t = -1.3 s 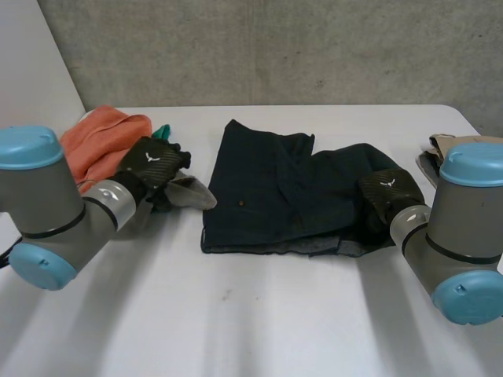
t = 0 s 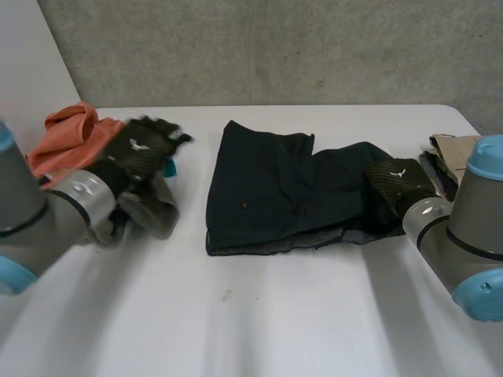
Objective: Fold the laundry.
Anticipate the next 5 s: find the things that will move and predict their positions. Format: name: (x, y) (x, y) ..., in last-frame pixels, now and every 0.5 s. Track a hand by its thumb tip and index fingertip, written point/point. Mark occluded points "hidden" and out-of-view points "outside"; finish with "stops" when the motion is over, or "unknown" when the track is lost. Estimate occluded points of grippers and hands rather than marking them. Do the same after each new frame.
dark navy shorts: (299, 192) (311, 201) (324, 209) (338, 219) (347, 232) (348, 236) (347, 232) (345, 227) (343, 222) (320, 198) (284, 162)
left robot hand: (160, 186)/(191, 139) (229, 236)/(265, 193) (299, 286)/(338, 246) (337, 297)/(381, 240) (244, 246)/(282, 177) (212, 251)/(239, 211) (215, 252)/(240, 213) (212, 252)/(240, 204) (209, 251)/(240, 195) outside outside
right robot hand: (373, 226)/(365, 200) (384, 190)/(372, 155) (396, 154)/(379, 110) (416, 124)/(395, 72) (471, 141)/(446, 75) (498, 157)/(477, 81) (479, 183)/(462, 116) (441, 224)/(425, 174) (402, 265)/(389, 232) outside outside

